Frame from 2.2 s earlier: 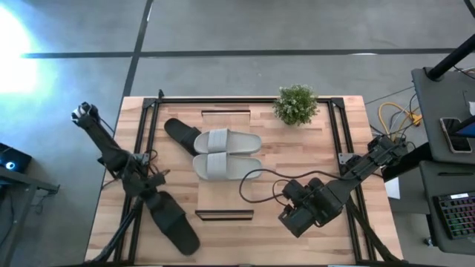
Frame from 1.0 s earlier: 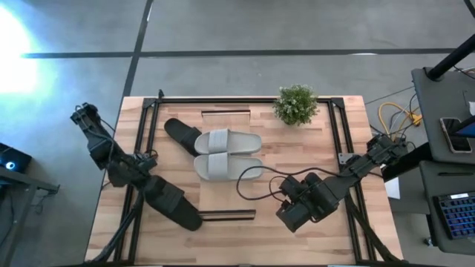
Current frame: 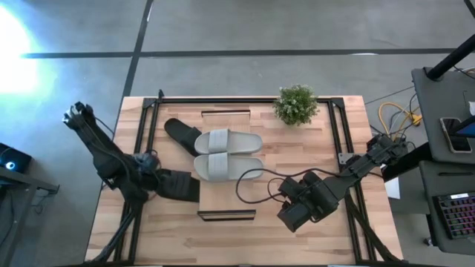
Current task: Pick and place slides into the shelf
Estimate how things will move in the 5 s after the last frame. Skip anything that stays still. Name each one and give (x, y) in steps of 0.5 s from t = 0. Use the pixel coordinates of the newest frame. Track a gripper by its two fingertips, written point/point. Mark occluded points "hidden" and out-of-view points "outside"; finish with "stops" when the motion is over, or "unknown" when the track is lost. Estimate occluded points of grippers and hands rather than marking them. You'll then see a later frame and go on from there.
black slide sandal: (176, 186) (178, 191) (179, 194) (179, 197) (182, 197) (184, 197) (196, 198) (217, 197) (222, 197) stops
robot's left gripper: (173, 184)/(173, 184) (174, 191)/(176, 192) (162, 198)/(169, 202) (158, 206)/(159, 206) (156, 203)/(156, 203) (154, 203)/(154, 203) (172, 202)/(172, 202) (188, 198)/(188, 198) (183, 200)/(183, 200) (181, 171)/(181, 171) (174, 173)/(174, 173)

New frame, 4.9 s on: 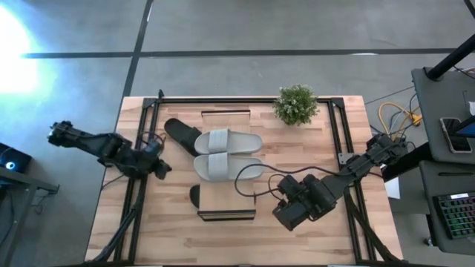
robot's left gripper: (173, 170)/(173, 170) (179, 183)/(179, 183) (178, 183)/(178, 183) (182, 189)/(182, 189) (182, 197)/(182, 197) (193, 197)/(193, 197) (198, 192)/(198, 192) stops
robot's right gripper: (283, 202)/(291, 194) (280, 211)/(289, 207) (279, 209)/(280, 209) (263, 215)/(263, 215) (252, 209)/(252, 209) (249, 204)/(249, 204) (251, 209)/(251, 209) (255, 211)/(255, 211) (257, 198)/(257, 198) (267, 206)/(267, 206) (263, 211)/(263, 211)

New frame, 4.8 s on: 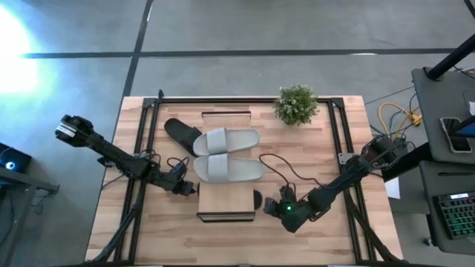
black slide sandal: (229, 196) (229, 196) (227, 188) (227, 187) (228, 185) (228, 185) (229, 185) (229, 185) (229, 185) (227, 185) (225, 185)
robot's left gripper: (196, 192)/(196, 192) (196, 192)/(196, 192) (196, 192)/(196, 192) (196, 188)/(196, 188) (195, 186)/(195, 186) (192, 193)/(192, 193) (197, 189)/(197, 189) (198, 181)/(198, 181) (194, 182)/(194, 182) (192, 179)/(192, 179) (190, 177)/(190, 177)
robot's right gripper: (265, 210)/(265, 210) (260, 210)/(260, 210) (253, 196)/(253, 196) (248, 198)/(248, 198) (260, 207)/(260, 207) (274, 191)/(274, 191) (272, 187)/(272, 187) (269, 188)/(269, 188) (268, 183)/(268, 183) (263, 183)/(263, 183) (259, 185)/(259, 185)

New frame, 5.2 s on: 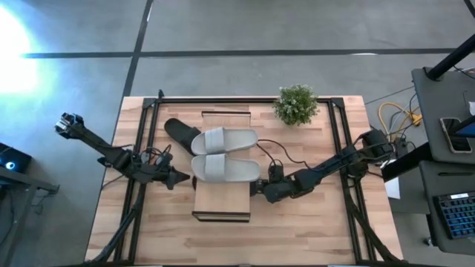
black slide sandal: (187, 139) (187, 139) (187, 139) (187, 139) (187, 139) (187, 139) (187, 139) (187, 139) (187, 139) (185, 137) (176, 132)
robot's left gripper: (190, 177)/(190, 177) (188, 162)/(188, 162) (181, 139)/(181, 139) (182, 133)/(182, 133) (179, 127)/(179, 127) (180, 130)/(180, 130) (175, 132)/(177, 133) (180, 132)/(184, 134) (186, 134)/(189, 135) (189, 140)/(190, 141) (176, 131)/(176, 131)
robot's right gripper: (258, 186)/(258, 186) (260, 193)/(260, 193) (271, 180)/(271, 180) (277, 173)/(277, 173) (277, 173)/(277, 173) (278, 174)/(278, 174) (279, 173)/(279, 173) stops

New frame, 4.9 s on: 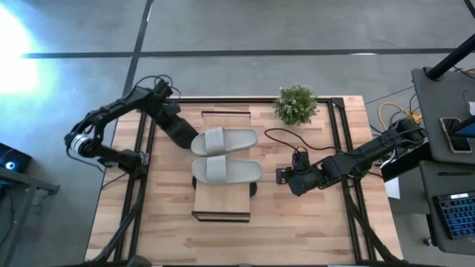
black slide sandal: (179, 129) (165, 143) (165, 143) (165, 143) (165, 143) (165, 143) (165, 143) (171, 141) stops
robot's left gripper: (179, 133)/(179, 133) (165, 149)/(165, 149) (165, 146)/(166, 148) (159, 134)/(163, 140) (149, 129)/(151, 132) (141, 135)/(141, 135) (149, 141)/(149, 141) (159, 138)/(159, 138) (176, 129)/(176, 129) (178, 139)/(178, 139) (177, 148)/(177, 148)

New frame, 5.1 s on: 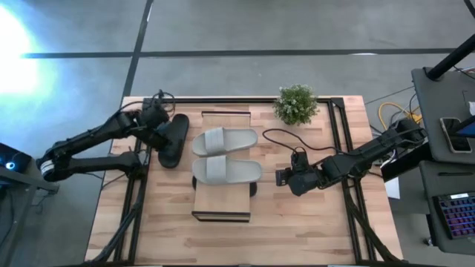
robot's left gripper: (176, 151)/(176, 151) (180, 161)/(180, 161) (179, 157)/(179, 157) (174, 160)/(174, 160) (168, 160)/(168, 160) (172, 156)/(172, 156) (177, 133)/(177, 133) (179, 132)/(179, 132) (170, 124)/(170, 124) stops

